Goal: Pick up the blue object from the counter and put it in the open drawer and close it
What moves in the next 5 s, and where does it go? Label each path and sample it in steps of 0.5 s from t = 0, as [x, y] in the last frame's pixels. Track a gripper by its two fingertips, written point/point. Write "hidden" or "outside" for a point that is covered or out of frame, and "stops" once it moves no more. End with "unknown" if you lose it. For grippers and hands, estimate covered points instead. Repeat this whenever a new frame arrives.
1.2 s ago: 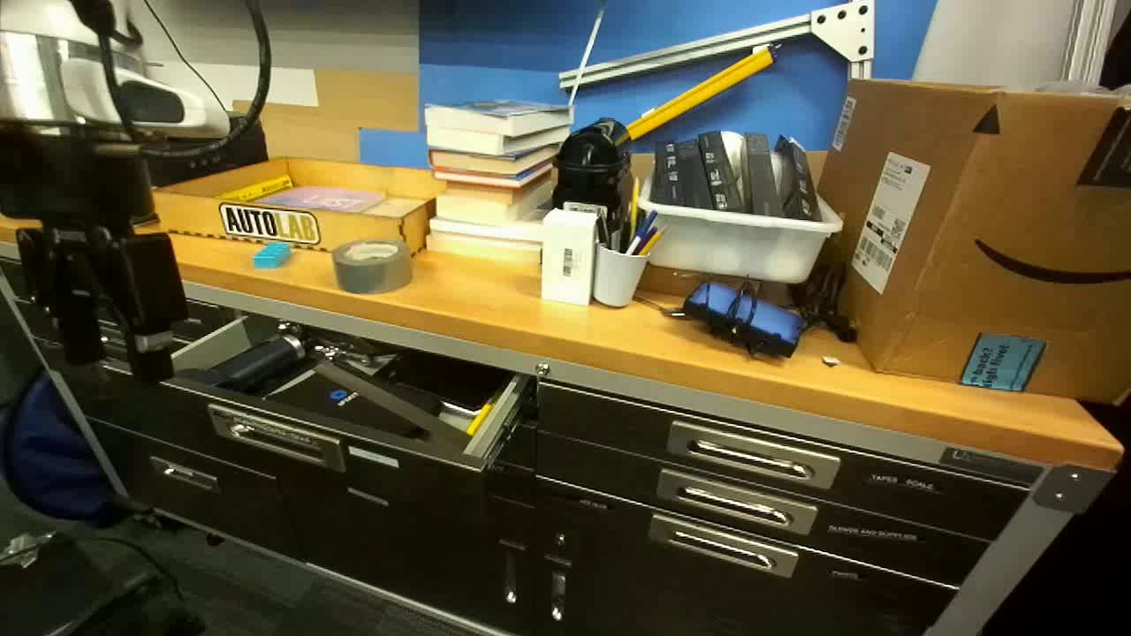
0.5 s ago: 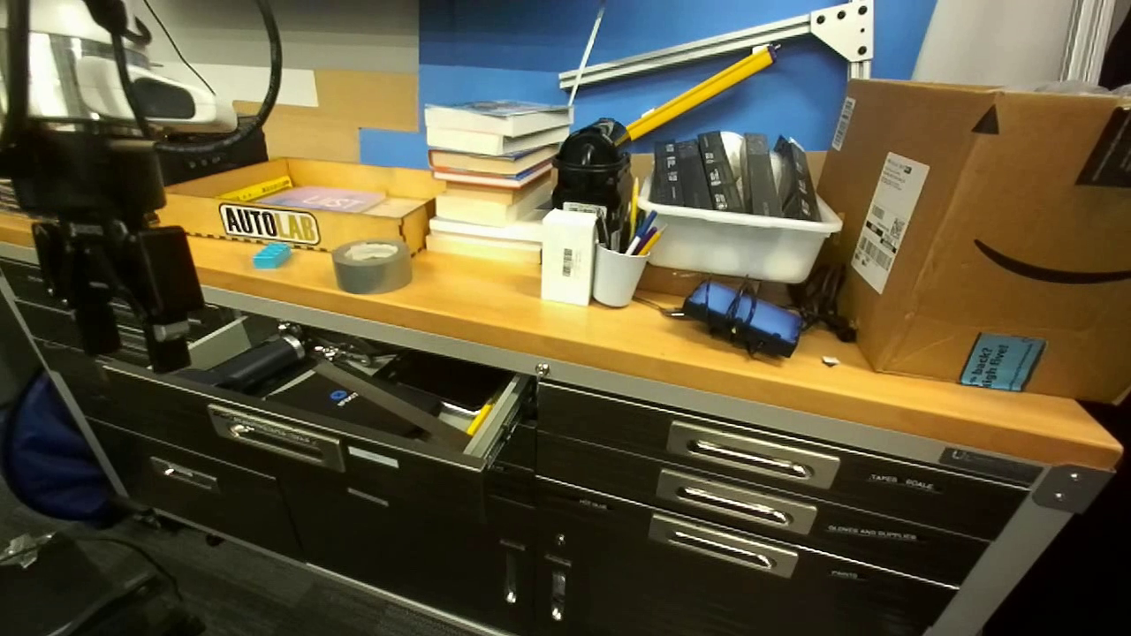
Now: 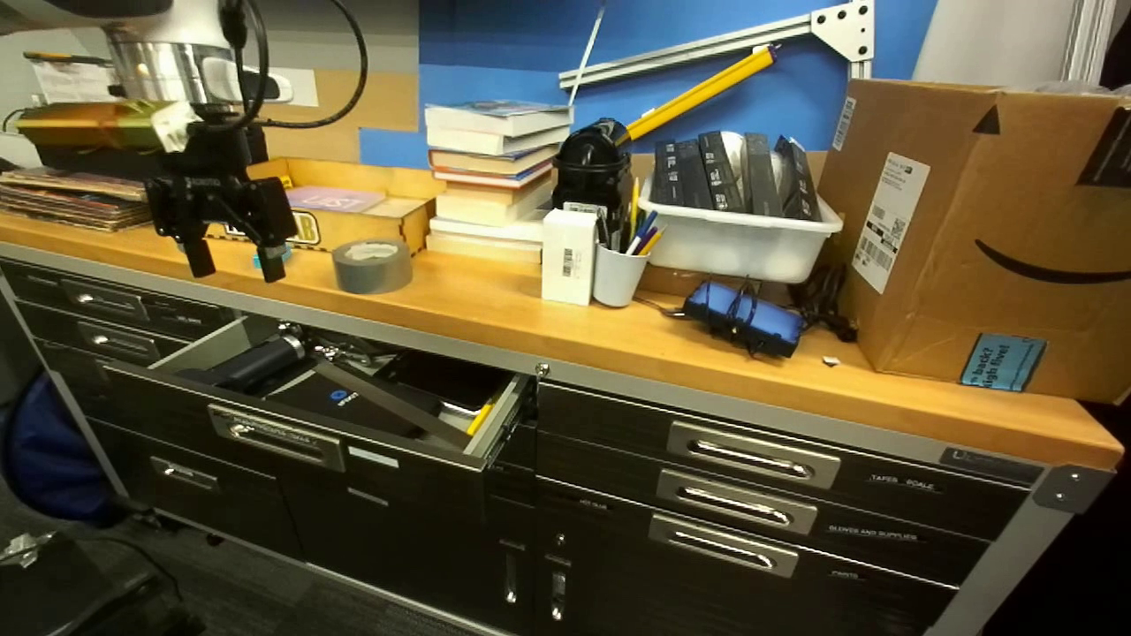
blue toy block: [272, 256] [272, 256] [272, 256] [272, 256] [274, 259] [286, 286] [309, 359] [324, 396] [328, 392] [333, 388] [353, 371]
black drawer with metal handle: [329, 405] [329, 405] [329, 405] [329, 405] [329, 405] [329, 405] [329, 405] [330, 404] [334, 402] [338, 400] [353, 393]
gripper: [276, 279]/[210, 276] [267, 272]/[204, 268] [275, 265]/[221, 265] [293, 257]/[253, 257] [288, 262]/[271, 262] [297, 289]/[283, 289] [315, 356]/[300, 349] [286, 399]/[252, 377] [254, 480]/[210, 455] [267, 503]/[236, 476] [306, 465]/[291, 445]

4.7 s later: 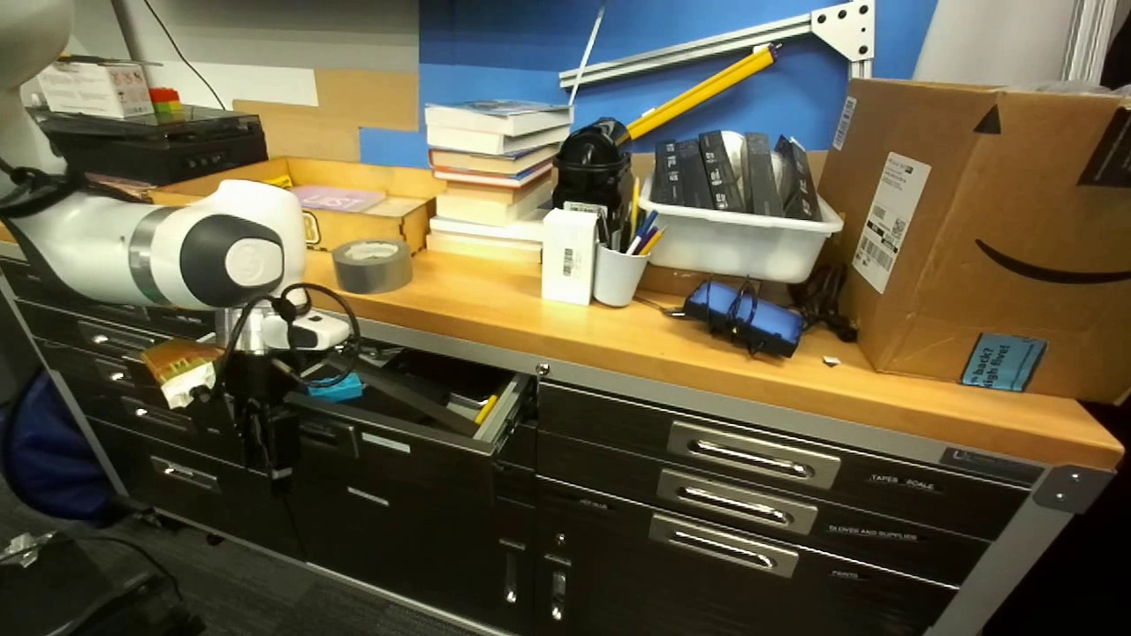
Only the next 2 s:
blue toy block: [334, 387] [363, 364] [385, 346] hidden hidden
black drawer with metal handle: [339, 399] [360, 389] [376, 381] stops
gripper: [278, 495]/[253, 469] [319, 446]/[307, 428] [340, 402]/[332, 390] [352, 384]/[346, 372] [337, 376]/[328, 365]

